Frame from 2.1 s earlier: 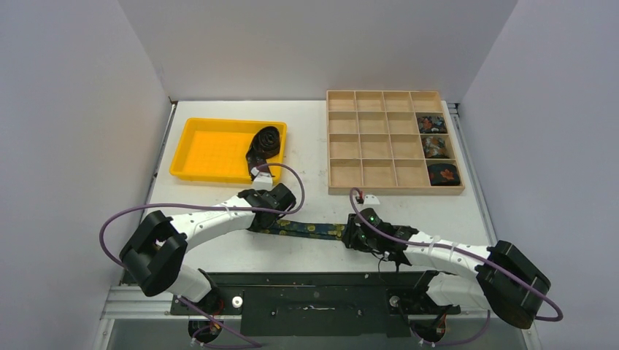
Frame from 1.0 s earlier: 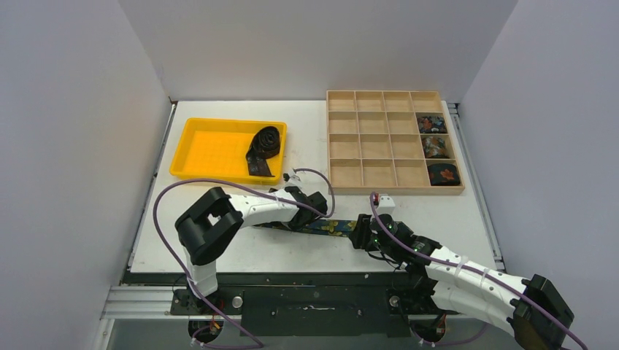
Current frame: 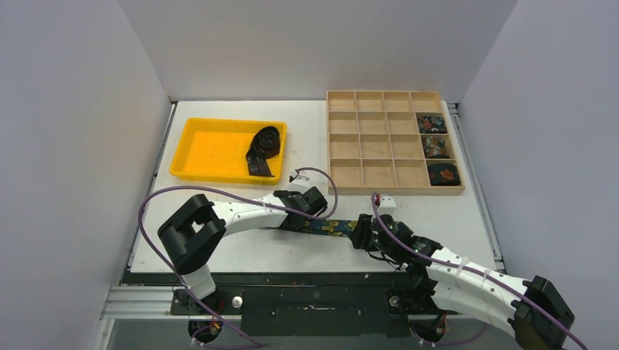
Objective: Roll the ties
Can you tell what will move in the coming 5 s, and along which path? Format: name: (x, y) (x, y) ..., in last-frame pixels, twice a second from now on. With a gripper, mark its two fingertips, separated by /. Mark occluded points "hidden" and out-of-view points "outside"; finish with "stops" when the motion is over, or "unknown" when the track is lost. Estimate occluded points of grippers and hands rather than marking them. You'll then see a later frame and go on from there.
robot's left gripper: (277, 219)/(290, 223) (273, 209)/(287, 210) (227, 217)/(249, 207) (235, 222)/(254, 209) (239, 220)/(257, 208) (245, 220)/(262, 209) (242, 219)/(260, 208) (243, 222)/(262, 211) (250, 214)/(270, 205) (260, 211)/(279, 210) (266, 213)/(281, 211)
robot's right gripper: (351, 235)/(359, 235) (347, 233)/(356, 232) (298, 222)/(306, 221) (273, 219)/(282, 218) (274, 219)/(284, 218) (279, 217)/(287, 216) (277, 211)/(286, 209) (279, 216)/(287, 215) (285, 213)/(293, 212) (291, 212)/(297, 211) (291, 212)/(297, 211)

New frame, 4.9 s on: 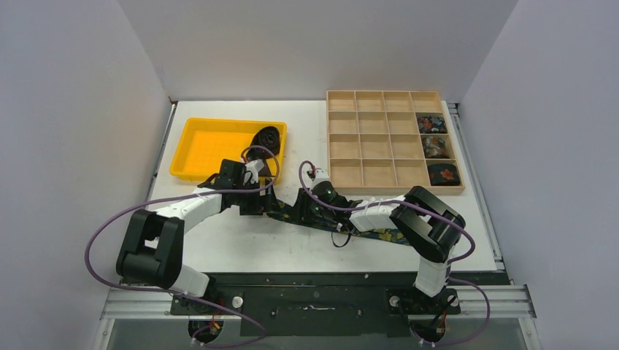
dark blue floral tie: (341, 227) (341, 227) (341, 227) (341, 227) (336, 227) (326, 226) (312, 225) (308, 224) stops
robot's left gripper: (265, 212)/(281, 210) (269, 212)/(280, 209) (267, 208)/(279, 205) (277, 210)/(282, 208) (279, 211)/(282, 211) (260, 209)/(264, 210) (244, 213)/(247, 214) (250, 216)/(253, 217) (246, 216)/(260, 223) (249, 211)/(277, 217) (229, 199)/(251, 189)
robot's right gripper: (291, 212)/(297, 211) (292, 212)/(297, 212) (292, 212)/(297, 212) (292, 212)/(297, 212) (300, 215)/(309, 214) (329, 215)/(339, 214) (344, 218)/(355, 218) (349, 218)/(360, 218) (350, 218)/(362, 218) (346, 215)/(368, 215) (322, 217)/(338, 213)

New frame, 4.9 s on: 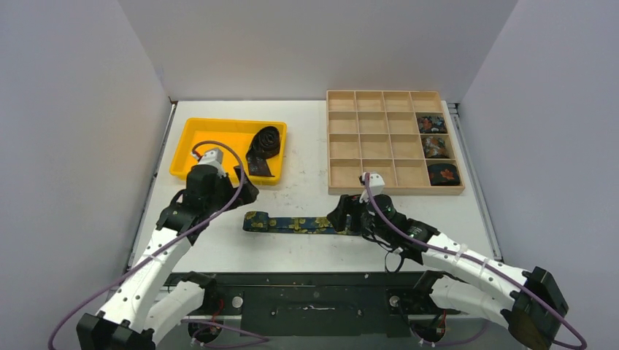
robot's left gripper: (233, 197)/(258, 190) (225, 210)/(240, 194) (228, 211)/(243, 196) (231, 215)/(246, 200) (237, 220)/(253, 206) (241, 222)/(261, 211) (245, 220)/(263, 214) (253, 220)/(268, 215) (258, 224)/(268, 221) (265, 224)/(269, 223) (254, 221)/(259, 221)
robot's right gripper: (329, 215)/(348, 212) (286, 229)/(303, 221) (262, 219)/(276, 214) (261, 215)/(274, 212) (271, 219)/(283, 216) (273, 219)/(284, 216) (274, 219)/(284, 216) (275, 220)/(285, 218) (275, 221)/(285, 218) (276, 222)/(290, 218) (307, 210)/(326, 207)

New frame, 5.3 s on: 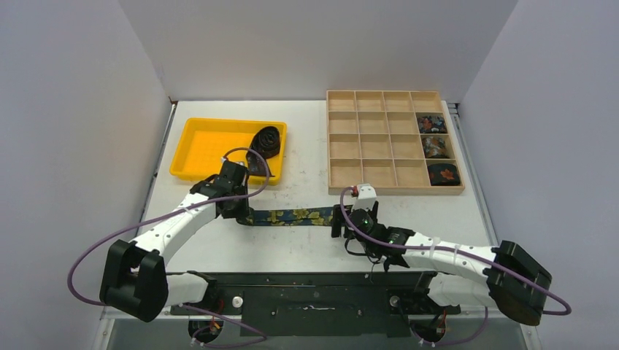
dark blue floral tie: (293, 217) (283, 215) (280, 215) (281, 215) (285, 215) (285, 215) (287, 213) stops
robot's left gripper: (241, 215)/(247, 214) (234, 213)/(239, 213) (236, 211)/(240, 213) (237, 215)/(249, 221) (238, 209)/(261, 216) (250, 212)/(250, 212) (255, 215)/(255, 215) (254, 207)/(256, 207) (217, 204)/(241, 193) (219, 207)/(243, 197) (225, 206)/(246, 198)
robot's right gripper: (332, 220)/(353, 218) (341, 218)/(363, 217) (343, 218)/(365, 218) (344, 218)/(366, 218) (343, 221)/(366, 219) (338, 224)/(359, 221) (332, 226)/(353, 223) (318, 223)/(339, 219) (270, 215)/(290, 209) (255, 213)/(276, 206) (258, 210)/(276, 204)

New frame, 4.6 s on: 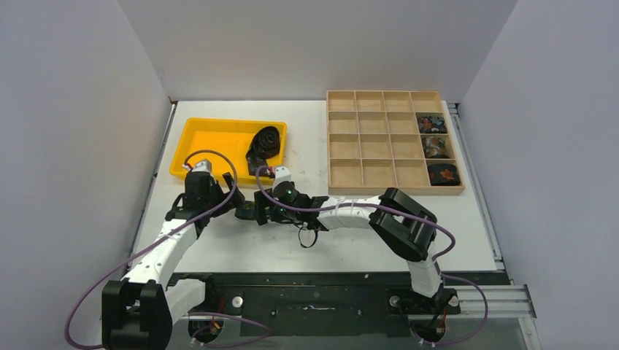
dark blue floral tie: (287, 212) (288, 209) (288, 208) (289, 206) (289, 206) (289, 206) (289, 206) (289, 204) (290, 204) (293, 205) (309, 209)
robot's left gripper: (220, 207)/(244, 196) (225, 206)/(246, 198) (223, 203)/(243, 194) (221, 200)/(241, 191) (226, 204)/(238, 198) (216, 207)/(238, 193) (225, 205)/(244, 194) (229, 205)/(247, 195) (230, 203)/(247, 194) (233, 197)/(249, 188) (239, 194)/(255, 187)
robot's right gripper: (255, 213)/(275, 206) (258, 209)/(276, 204) (274, 218)/(290, 213) (315, 219)/(329, 216) (320, 213)/(335, 210) (296, 215)/(312, 211) (259, 207)/(274, 203) (261, 203)/(273, 200) (261, 202)/(275, 199) (270, 201)/(285, 199) (294, 206)/(309, 204)

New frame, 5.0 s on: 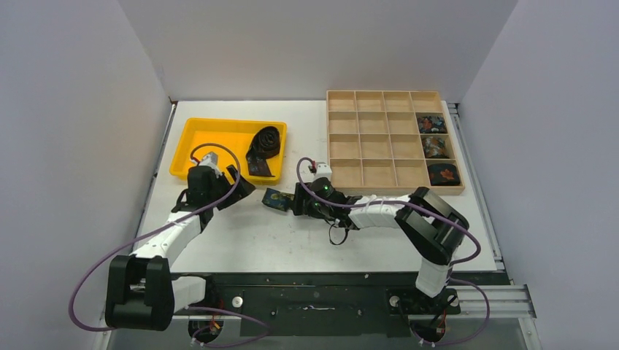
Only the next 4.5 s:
dark blue floral tie: (308, 209) (341, 215) (353, 216) (364, 218) (364, 218) (364, 218) (366, 215) (370, 212) (370, 209) (369, 206)
robot's left gripper: (239, 195)/(254, 187) (254, 205)/(269, 200) (267, 212)/(283, 210) (268, 211)/(283, 209) (265, 211)/(281, 208) (264, 216)/(280, 212) (268, 215)/(283, 212) (273, 217)/(288, 214) stops
robot's right gripper: (292, 205)/(307, 204) (326, 213)/(342, 213) (348, 216)/(365, 217) (351, 216)/(370, 217) (350, 223)/(367, 224) (356, 233)/(372, 237) (379, 215)/(395, 225) (358, 221)/(372, 223) (373, 220)/(383, 224) (378, 208)/(389, 214)

